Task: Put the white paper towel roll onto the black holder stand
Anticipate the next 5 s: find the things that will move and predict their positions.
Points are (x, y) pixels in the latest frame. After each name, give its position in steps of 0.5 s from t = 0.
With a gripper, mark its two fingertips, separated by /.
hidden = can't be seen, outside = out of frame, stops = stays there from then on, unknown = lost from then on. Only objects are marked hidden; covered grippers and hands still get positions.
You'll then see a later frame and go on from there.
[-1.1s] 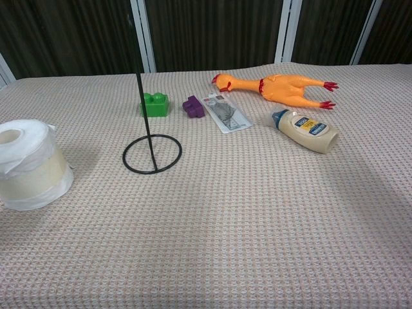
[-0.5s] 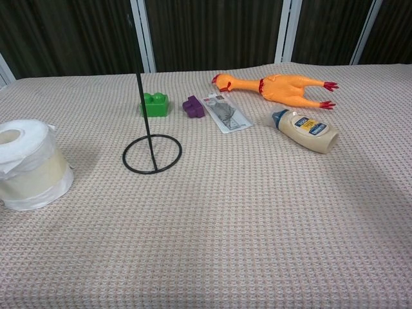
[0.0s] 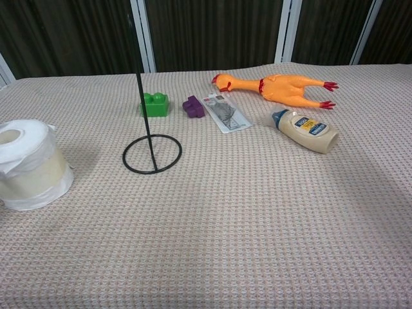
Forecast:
white paper towel roll: (27, 165) (33, 160) (23, 114) (22, 38) (65, 6) (100, 0) (115, 4) (124, 14) (133, 49) (146, 126) (151, 130)
black robot gripper: outside (20, 160)/(17, 116) (28, 150)/(29, 115) outside outside outside outside (116, 1)/(113, 0) (125, 6)/(119, 0) (120, 11)/(111, 0) outside

